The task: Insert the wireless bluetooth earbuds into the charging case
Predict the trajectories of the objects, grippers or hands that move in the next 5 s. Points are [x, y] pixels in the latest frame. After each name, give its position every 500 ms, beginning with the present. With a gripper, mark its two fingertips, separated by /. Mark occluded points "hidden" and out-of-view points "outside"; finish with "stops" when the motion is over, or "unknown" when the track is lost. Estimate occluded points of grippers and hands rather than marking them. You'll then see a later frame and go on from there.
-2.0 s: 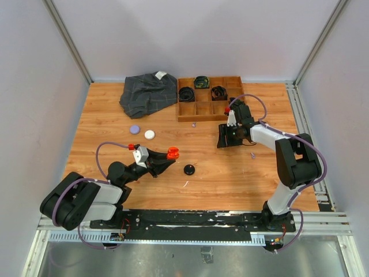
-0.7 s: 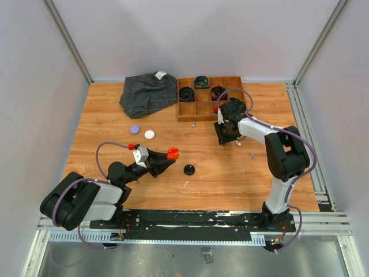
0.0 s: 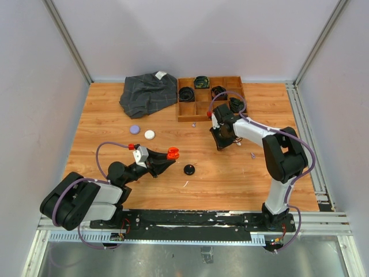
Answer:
orange earbud: hidden hidden hidden hidden [177, 147] [171, 152] stops
robot's right gripper: [218, 149]/[221, 148] [210, 156]/[212, 155] [202, 140]/[205, 139] [189, 143]/[191, 141] [175, 149]/[177, 147] [170, 154]/[172, 152] stops

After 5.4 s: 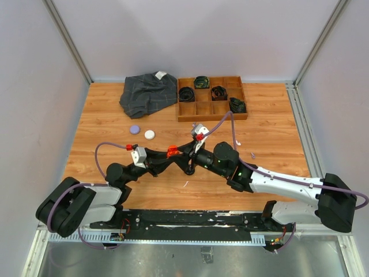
orange charging case: [173, 152] [176, 155] [179, 158] [182, 161] [180, 163] [178, 165] [176, 167] [172, 162] stops
robot's left gripper: [174, 154]/[176, 158] [179, 159]/[180, 163] [182, 164]/[182, 168] [182, 162]/[183, 165] [179, 156]/[180, 158] [174, 166]/[176, 166] [177, 172]/[181, 170] [173, 171]/[184, 167] [150, 153]/[167, 149] [141, 138]/[158, 135] [143, 135]/[158, 132]
robot's right gripper: [170, 156]/[176, 148] [183, 164]/[189, 144] [183, 178]/[184, 156] [184, 179]/[184, 158] [190, 166]/[197, 145] [198, 156]/[212, 140] [201, 153]/[215, 138] stops

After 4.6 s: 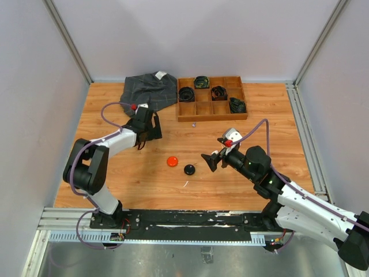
white charging case: hidden [149, 134] hidden hidden hidden [182, 137] [188, 138] [189, 138] [190, 138] [191, 137] [196, 139]
robot's left gripper: [141, 137]/[158, 134] [143, 135]/[157, 133] [148, 137]/[158, 136] [163, 133]/[172, 137] [172, 133]/[181, 134] [179, 137]/[185, 132] [187, 140]/[191, 134] [189, 140]/[191, 133] [189, 139]/[190, 131] [183, 141]/[188, 133] [174, 136]/[186, 139]
robot's right gripper: [202, 153]/[217, 138] [202, 153]/[217, 138] [202, 153]/[218, 138] [203, 154]/[219, 140] [200, 149]/[216, 138] [192, 146]/[206, 137] [188, 141]/[199, 133] [188, 141]/[198, 134] [189, 139]/[193, 136] [190, 141]/[194, 138] [196, 142]/[199, 139]

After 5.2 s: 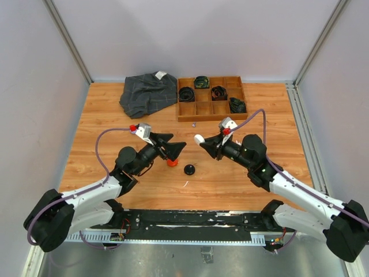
white charging case: [199, 140] [196, 147] [190, 155] [189, 157] [188, 157] [187, 156] [187, 156] [185, 153] stops
robot's left gripper: [174, 135]/[186, 142] [183, 145]/[188, 158] [188, 151]/[187, 164] [189, 157]/[187, 164] [188, 159]/[187, 162] [187, 156]/[186, 163] [187, 157]/[187, 161] [184, 152]/[185, 156] [184, 152]/[185, 156] [183, 153]/[184, 157] [183, 156]/[184, 160]
robot's right gripper: [200, 143]/[203, 140] [198, 149]/[200, 146] [193, 157]/[194, 153] [192, 159]/[193, 155] [192, 160]/[193, 156] [190, 158]/[191, 154] [190, 158]/[191, 154] [188, 158]/[191, 145] [186, 156]/[190, 142] [187, 154]/[191, 140] [188, 149]/[194, 136]

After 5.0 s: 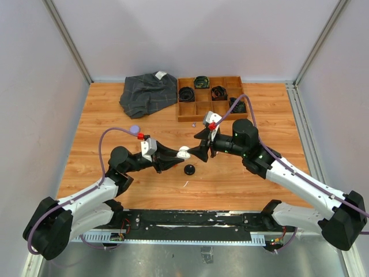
white charging case: [183, 153] [179, 154] [175, 153] [174, 153] [174, 153] [175, 153] [175, 154] [175, 154] [175, 154] [176, 154] [177, 152]
white earbud: [215, 152] [215, 152] [215, 152] [215, 152] hidden [217, 154] [217, 154] [217, 154] [216, 155] [215, 155] [200, 134]
robot's left gripper: [183, 155]/[184, 159] [179, 158]/[180, 161] [174, 156]/[176, 159] [174, 155]/[176, 159] [174, 155]/[176, 159] [174, 155]/[176, 159] [174, 156]/[176, 160] [174, 156]/[176, 160] [174, 156]/[176, 160] [175, 157]/[177, 160] [177, 153]/[179, 157]
robot's right gripper: [188, 150]/[194, 137] [190, 145]/[198, 132] [203, 145]/[215, 138] [209, 148]/[221, 143] [212, 152]/[223, 147] [216, 154]/[226, 150] [214, 151]/[221, 149] [214, 154]/[220, 151] [214, 153]/[217, 152] [211, 147]/[214, 146] [201, 136]/[203, 134]

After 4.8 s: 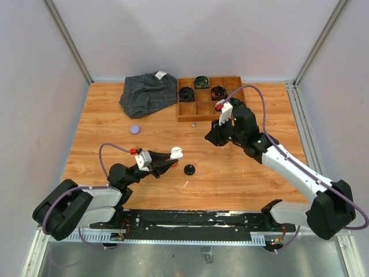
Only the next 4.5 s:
white earbud: hidden [193, 138] [184, 146] [178, 151] [176, 152] [176, 152] [178, 153] [179, 155] [179, 157] [179, 158]
robot's right gripper: [205, 137]/[208, 135] [192, 138]/[194, 135] [181, 149]/[182, 145] [177, 153]/[178, 149] [175, 154]/[176, 150] [175, 154]/[176, 150] [175, 158]/[177, 150] [179, 162]/[180, 152] [178, 165]/[179, 153] [180, 152]/[185, 142]

